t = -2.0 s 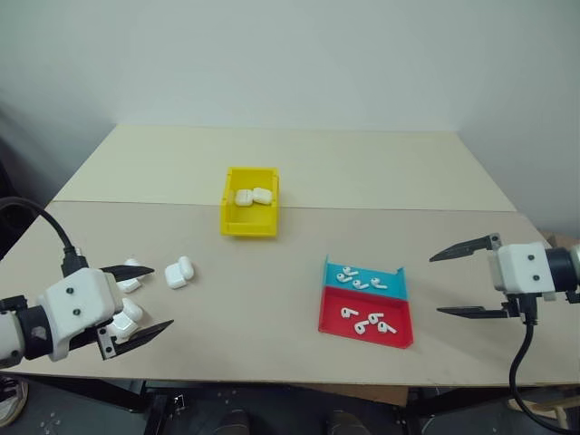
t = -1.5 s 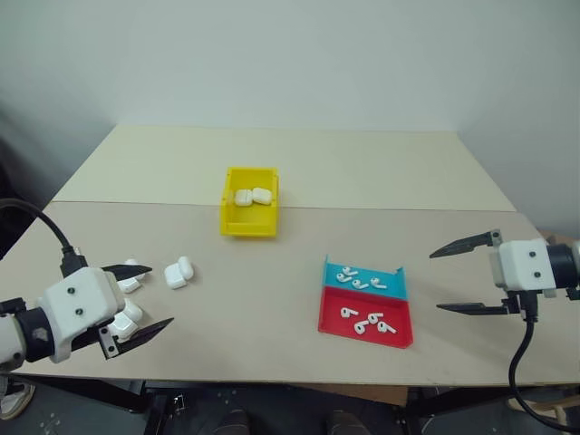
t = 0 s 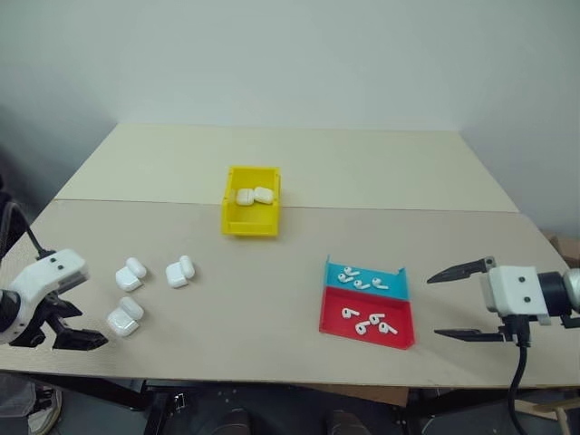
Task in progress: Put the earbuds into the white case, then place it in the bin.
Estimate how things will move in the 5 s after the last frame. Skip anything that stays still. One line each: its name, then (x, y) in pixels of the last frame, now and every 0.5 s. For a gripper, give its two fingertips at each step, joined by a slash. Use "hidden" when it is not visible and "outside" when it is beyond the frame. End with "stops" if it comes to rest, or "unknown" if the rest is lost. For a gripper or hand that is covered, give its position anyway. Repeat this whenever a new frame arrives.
white earbud charging case: (124, 317) (124, 317) (124, 317) (129, 310) (149, 283) (169, 256) (224, 249) (246, 274) (253, 291) (253, 295) (255, 295)
left gripper: (82, 314)/(109, 341) (94, 314)/(118, 339) (106, 314)/(127, 338) (119, 308)/(136, 330) (141, 280)/(161, 303) (163, 252)/(186, 276) (216, 241)/(246, 268) (238, 263)/(267, 291) (245, 277)/(272, 309) (245, 281)/(272, 313) (246, 282)/(273, 314)
right gripper: (426, 282)/(433, 332) (428, 282)/(435, 332) (430, 283)/(437, 333) (432, 281)/(438, 330) (433, 270)/(439, 319) (434, 259)/(440, 308) (427, 265)/(440, 317) (414, 274)/(428, 324) (389, 301)/(396, 330) (381, 312)/(382, 333) (382, 318)/(382, 334)

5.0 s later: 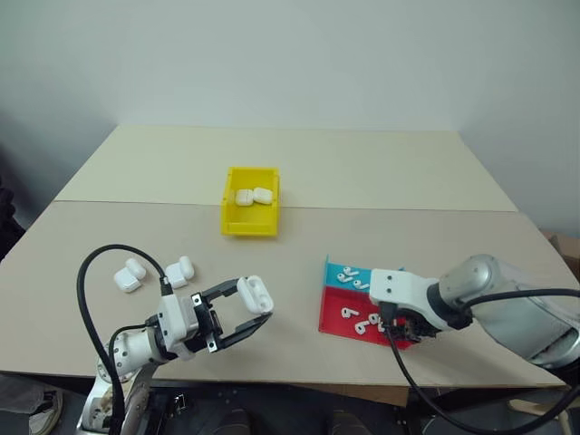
white earbud charging case: (255, 295) (255, 295) (255, 295) (255, 295) (257, 294) (269, 285) (289, 276) (296, 281) (300, 282) (302, 282) (286, 298)
white earbud: (386, 328) (386, 328) (386, 328) (386, 328) (385, 311) (375, 241) (350, 188) (319, 237) (307, 251) (306, 259) (291, 280)
left gripper: (246, 282)/(273, 314) (246, 282)/(272, 314) (246, 283)/(271, 314) (246, 283)/(271, 313) (248, 280)/(274, 312) (261, 272)/(290, 307) (284, 262)/(311, 306) (290, 264)/(316, 315) (294, 263)/(318, 316) (295, 263)/(320, 316) (280, 279)/(302, 329)
right gripper: (382, 318)/(382, 334) (382, 319)/(382, 334) (383, 320)/(382, 334) (383, 321)/(382, 334) (382, 308)/(381, 317) (372, 235)/(368, 249) (343, 177)/(340, 198) (310, 225)/(312, 248) (298, 240)/(300, 262) (299, 247)/(301, 270) (325, 241)/(325, 264)

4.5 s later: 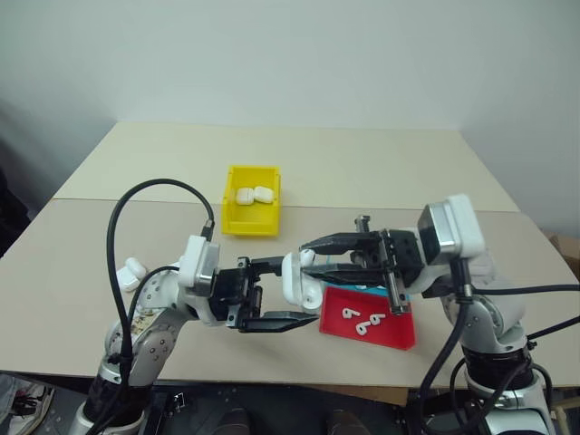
white earbud charging case: (302, 282) (286, 298) (271, 314) (263, 326) (269, 324) (272, 323) (272, 323) (272, 323) (273, 314) (277, 293) (285, 259)
white earbud: (306, 259) (291, 280) (275, 301) (267, 314) (273, 312) (275, 311) (275, 311) (275, 311) (276, 302) (281, 281) (290, 247)
white earbud: (378, 284) (378, 284) (378, 284) (378, 284) (378, 284) hidden hidden hidden hidden hidden (371, 176)
left gripper: (295, 263)/(320, 316) (280, 279)/(302, 329) (266, 296)/(284, 341) (258, 308)/(275, 351) (264, 306)/(282, 348) (266, 305)/(284, 346) (266, 305)/(284, 346) (266, 305)/(284, 346) (268, 298)/(286, 338) (271, 278)/(292, 318) (279, 244)/(304, 288)
right gripper: (299, 247)/(301, 270) (325, 241)/(325, 264) (350, 235)/(350, 258) (368, 247)/(369, 266) (376, 269)/(377, 285) (374, 276)/(375, 289) (374, 278)/(375, 289) (374, 279)/(374, 289) (374, 264)/(373, 274) (373, 224)/(369, 235) (370, 169)/(362, 183)

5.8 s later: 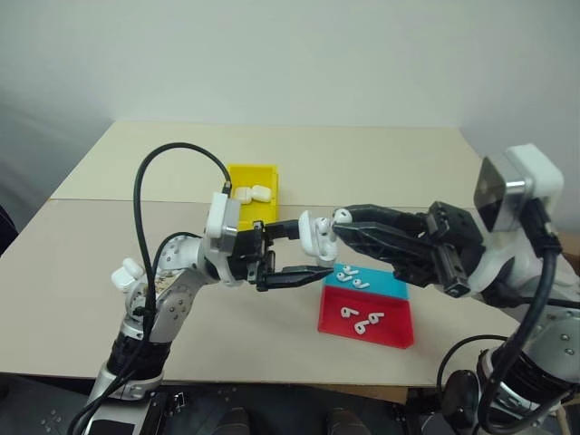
white earbud charging case: (317, 239) (317, 241) (316, 244) (316, 245) (316, 245) (314, 245) (330, 251) (342, 256) (341, 254) (310, 198) (264, 171)
white earbud: (323, 227) (323, 228) (322, 231) (322, 232) (321, 233) (319, 234) (333, 241) (345, 247) hidden hidden hidden
white earbud: (342, 219) (329, 237) (326, 244) (327, 244) (325, 248) (322, 253) (338, 258) (350, 263) hidden hidden hidden
left gripper: (312, 227)/(334, 270) (311, 228)/(334, 272) (311, 231)/(333, 274) (311, 232)/(333, 275) (310, 233)/(332, 275) (308, 233)/(329, 275) (324, 238)/(342, 277) (336, 242)/(352, 280) (334, 239)/(350, 276) (301, 188)/(321, 215) (254, 169)/(275, 181)
right gripper: (338, 209)/(332, 227) (327, 228)/(321, 247) (324, 235)/(318, 253) (326, 234)/(319, 252) (322, 237)/(318, 257) (338, 228)/(335, 248) (325, 213)/(322, 223) (309, 228)/(308, 233) (318, 227)/(317, 232) (352, 203)/(351, 207) (374, 222)/(373, 225)

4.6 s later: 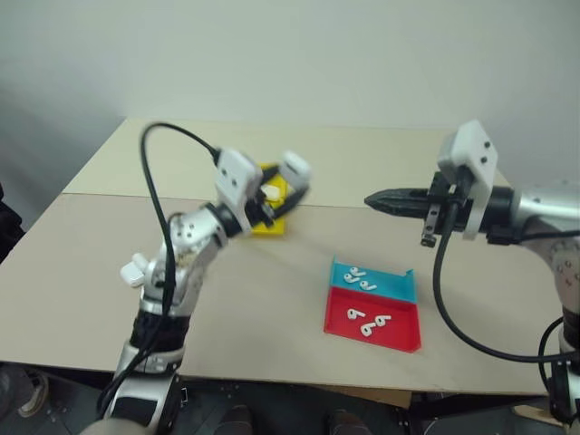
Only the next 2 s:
white earbud charging case: (295, 171) (256, 171) (258, 208) stops
left gripper: (285, 165)/(307, 187) (246, 170)/(266, 179) (246, 204)/(275, 207) (212, 233)/(232, 257) (170, 271)/(182, 315)
right gripper: (365, 198)/(364, 202) (376, 228)/(375, 231) (379, 233)/(378, 236) (422, 268)/(421, 271) (467, 298)/(466, 301)

